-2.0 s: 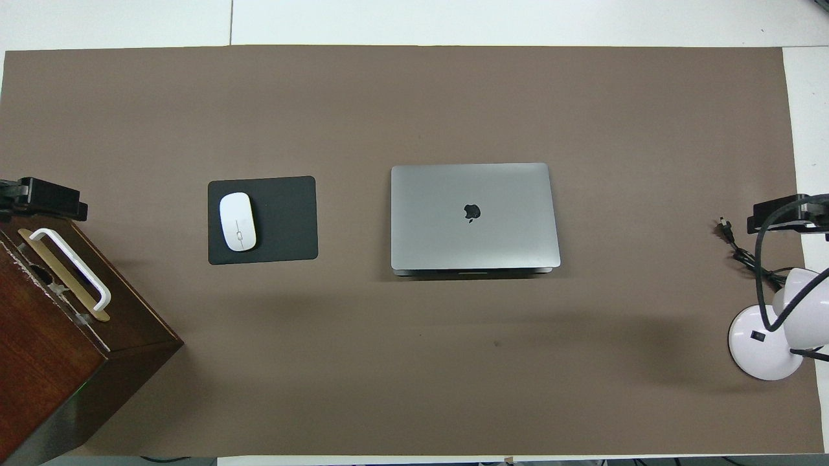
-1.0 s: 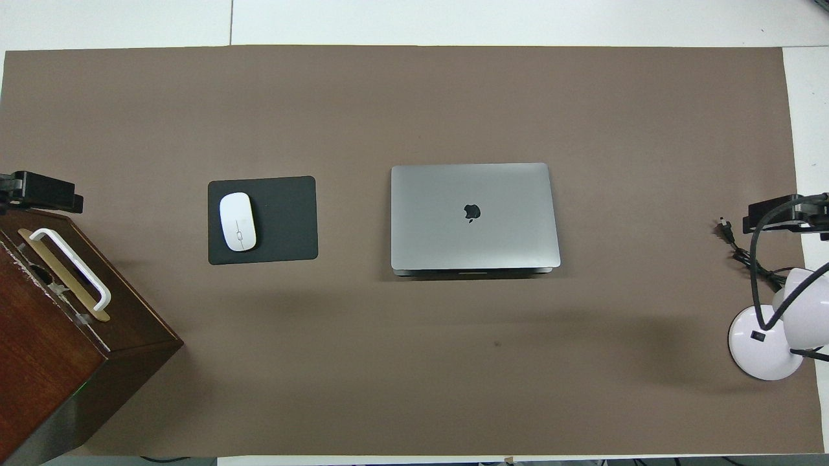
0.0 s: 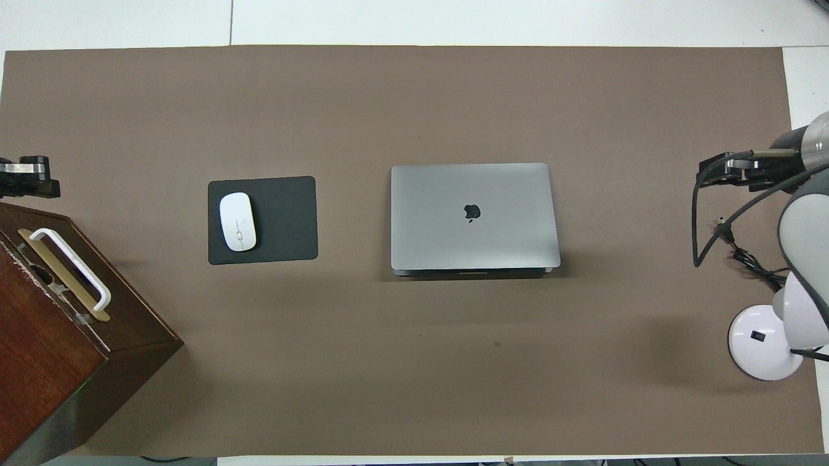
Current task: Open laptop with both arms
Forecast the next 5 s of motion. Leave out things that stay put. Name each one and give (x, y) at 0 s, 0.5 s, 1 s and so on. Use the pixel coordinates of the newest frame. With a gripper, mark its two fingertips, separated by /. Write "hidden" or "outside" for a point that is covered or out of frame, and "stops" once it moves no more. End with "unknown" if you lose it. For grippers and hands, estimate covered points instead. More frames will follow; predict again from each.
robot's left gripper: (49, 188)/(49, 188) (116, 196)/(115, 196) (193, 218)/(192, 218) (262, 238)/(262, 238) (326, 255)/(325, 255) (362, 266)/(361, 266) (379, 267)/(379, 267) (388, 262)/(387, 262) (392, 260)/(392, 260) (397, 263)/(397, 263) (402, 265)/(401, 264)
robot's right gripper: (753, 183)/(701, 180) (654, 189)/(607, 178) (589, 227)/(554, 202) (546, 252)/(520, 217) (528, 276)/(509, 234) (513, 285)/(496, 244) (510, 286)/(493, 247) (510, 286)/(490, 251) (504, 293)/(482, 258) (507, 274)/(484, 240) (506, 271)/(483, 237)

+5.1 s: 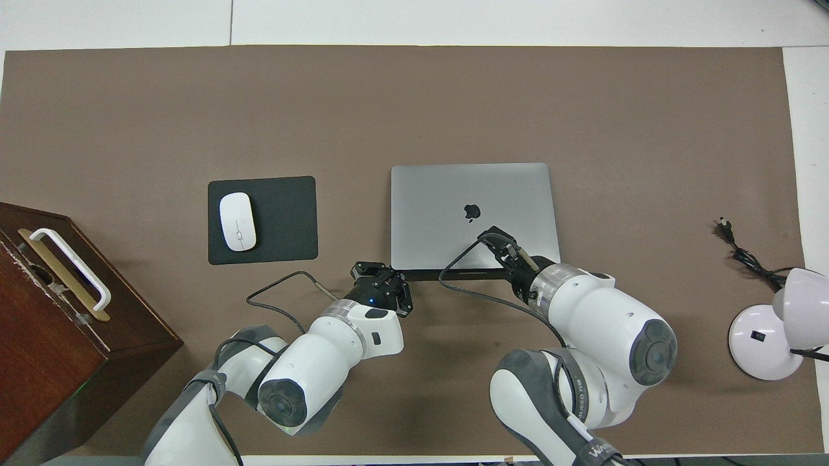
silver laptop: (474, 219) (474, 219) (475, 219) (476, 218) (476, 218) (474, 219) (475, 209) (476, 196) (477, 190) stops
robot's right gripper: (505, 270)/(482, 237) (505, 269)/(482, 235) (503, 267)/(483, 231) (487, 236)/(471, 196) (479, 205)/(463, 163) (497, 171)/(474, 132) (497, 146)/(473, 106) (494, 133)/(468, 93) (491, 129)/(465, 90) stops

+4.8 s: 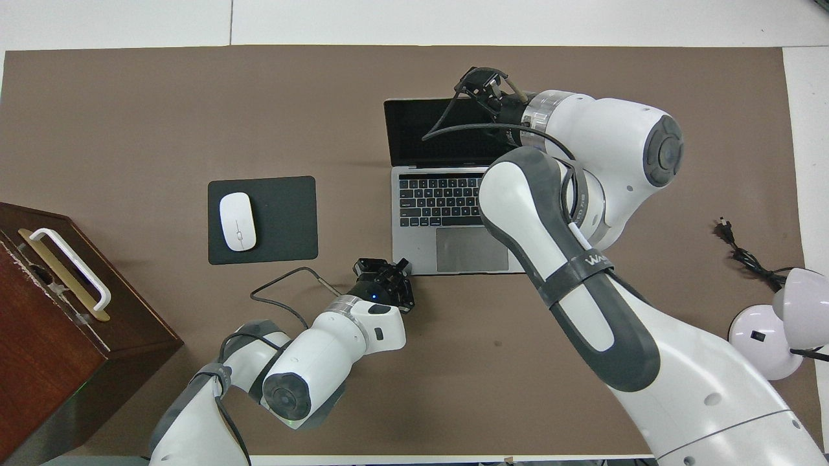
robot's left gripper: (404, 260)/(404, 260) (402, 256)/(402, 256) (399, 244)/(399, 243) (379, 234)/(378, 234) (338, 219)/(338, 219) (255, 200)/(254, 200) (166, 202)/(122, 189) (112, 208)/(50, 199) (92, 214)/(28, 207) (50, 212)/outside (88, 191)/(17, 190)
robot's right gripper: (486, 125)/(459, 87) (503, 134)/(474, 93) (530, 164)/(491, 124) (612, 189)/(560, 159) (699, 191)/(634, 175) (793, 204)/(719, 195) (808, 215)/(735, 202) (818, 218)/(745, 204) (822, 221)/(748, 207) stops

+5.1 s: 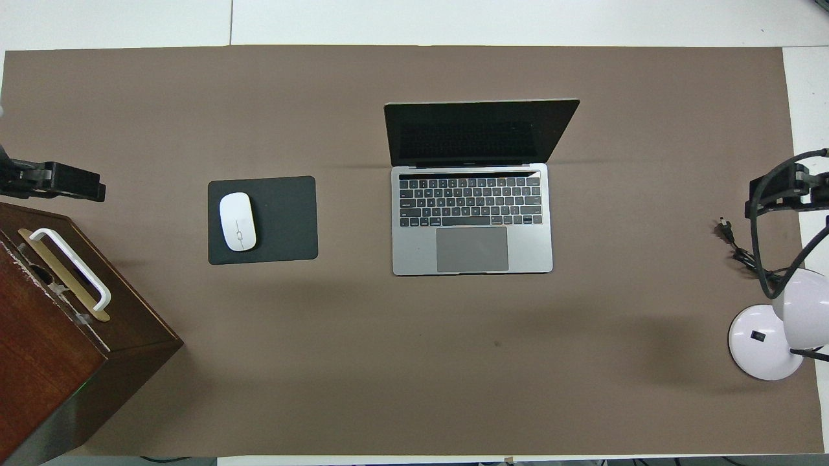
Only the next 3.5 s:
robot's left gripper: (95, 191)/(23, 190) (86, 182)/(14, 181) (89, 184)/(17, 183) (72, 184)/outside (77, 183)/(5, 184) (86, 187)/(15, 187) stops

